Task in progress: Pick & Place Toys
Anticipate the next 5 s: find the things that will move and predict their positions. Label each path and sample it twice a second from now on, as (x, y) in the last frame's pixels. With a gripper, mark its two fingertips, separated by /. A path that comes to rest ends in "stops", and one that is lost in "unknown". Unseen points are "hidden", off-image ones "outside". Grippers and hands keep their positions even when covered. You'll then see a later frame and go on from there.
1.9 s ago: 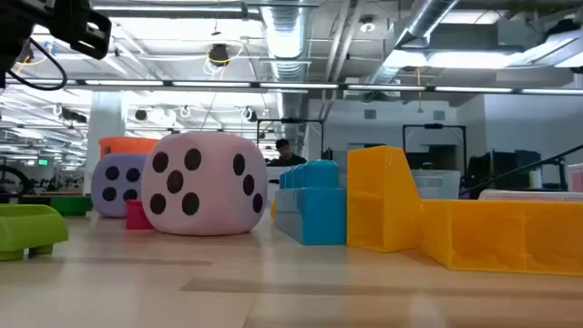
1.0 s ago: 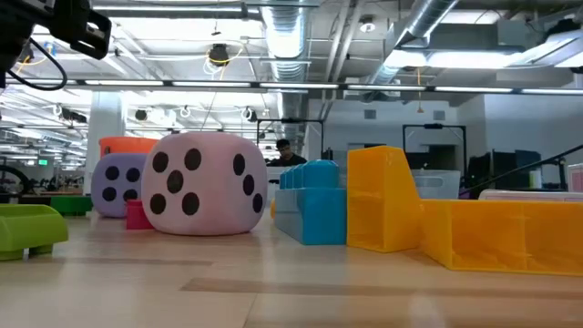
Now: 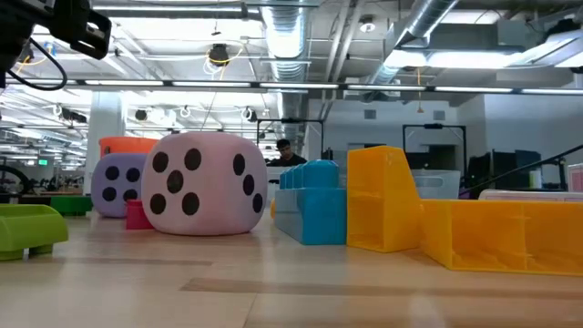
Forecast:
robot's right gripper: outside outside outside outside outside/(482, 17) outside/(417, 15) (383, 1)/(399, 30) outside/(471, 21) (527, 60)/(578, 68) (554, 119)/outside outside

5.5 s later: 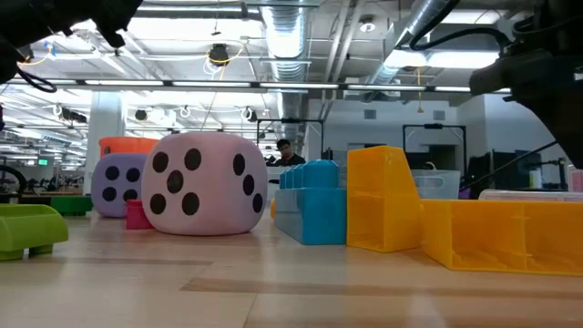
pink playing card box: (577, 184) hidden hidden hidden (527, 164) (418, 73) (397, 89) (407, 128) (415, 166) (419, 189) (419, 189)
pink playing card box: (536, 203) (538, 194) (541, 184) (548, 181) (544, 208) stops
robot's left gripper: outside outside outside outside outside (165, 4)/outside (175, 27)/outside (180, 44)/(171, 10) (179, 42)/(171, 9) (179, 42)/(171, 9) (178, 37)/(169, 3)
robot's right gripper: outside (580, 165)/outside outside outside (564, 176)/(581, 173) (406, 79)/(415, 79) (390, 95)/(396, 93) (393, 109)/(412, 101) (373, 91)/(399, 80) outside outside

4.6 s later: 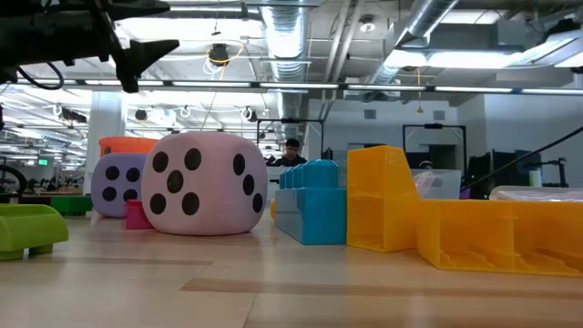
robot's right gripper: outside outside (492, 11)/(478, 42) (463, 139)/(455, 155) (441, 170)/(440, 177) (450, 198)/(464, 209) (459, 199)/(471, 215) (461, 197)/(467, 212) (447, 181)/(453, 200) (450, 178)/(456, 204) (450, 178)/(456, 204)

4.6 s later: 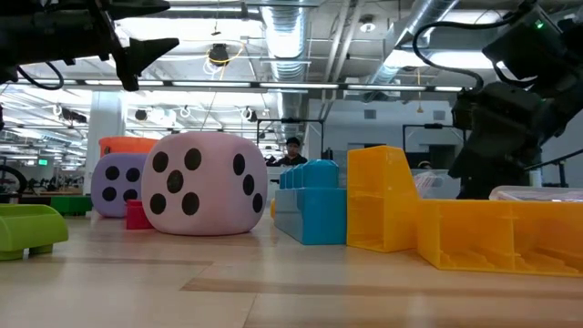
robot's right gripper: (452, 177)/(457, 206) (451, 178)/(457, 204) (470, 222)/(471, 233) (442, 217)/(454, 225) (437, 217)/(452, 224) (439, 218)/(451, 224) (441, 219)/(451, 225) (442, 218)/(443, 219) (414, 183)/(415, 184) (352, 112)/(353, 113) (344, 125)/(347, 127)

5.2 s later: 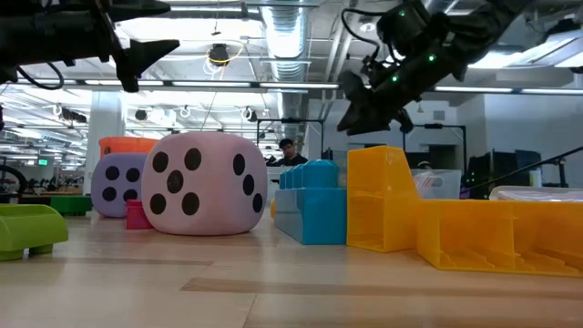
red toy block: (143, 214) (143, 214) (143, 214) (135, 215) (129, 215) stops
blue toy block: (311, 203) (311, 203) (311, 203) (291, 203) (276, 202) stops
sloped yellow block: (383, 200) (383, 200) (383, 200) (381, 200) (381, 200) (386, 200) (390, 200) (396, 200) (402, 200) stops
long yellow block: (505, 237) (505, 237) (505, 237) (505, 237) (505, 237) (505, 237) (505, 237) (505, 237) (505, 237) (499, 235) (469, 226)
robot's left gripper: (179, 41)/(171, 8) (179, 34)/(167, 3) (180, 46)/(176, 39) (180, 35)/(179, 32) (177, 11)/(175, 7) (177, 13)/(175, 9) (177, 13)/(175, 9) (177, 13)/(175, 9) (177, 13)/(175, 9) (177, 15)/(175, 10) (182, 14)/(180, 10)
robot's right gripper: (337, 133)/(345, 137) (317, 86)/(326, 100) (317, 39)/(317, 54) (252, 73)/(252, 74) (270, 238)/(270, 239) (318, 180)/(318, 180) (293, 154)/(293, 154) (355, 194)/(355, 194) (408, 184)/(408, 184) outside (515, 221)/(515, 221)

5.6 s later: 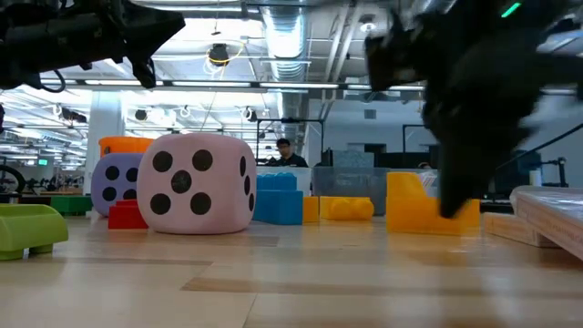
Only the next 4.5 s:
sloped yellow block: (406, 200) (385, 199) stops
pink playing card box: (556, 217) (556, 217) (556, 217) (556, 217) (555, 216) (549, 210) (546, 207) (553, 212) (560, 217) (563, 219)
robot's left gripper: (184, 20)/(182, 17) (184, 20)/(182, 17) (183, 17)/(181, 14) (183, 17)/(181, 13) (184, 24)/(183, 20) (184, 23)/(183, 19) (184, 23)/(182, 19) (184, 23)/(183, 20) (185, 28)/(184, 25) (187, 32)/(186, 31)
robot's right gripper: (444, 211)/(444, 211) (495, 185)/(495, 185) (567, 136)/(567, 136) outside outside outside (539, 199)/(539, 199) (472, 193)/(472, 193) (376, 100)/(376, 100) (306, 93)/(306, 93)

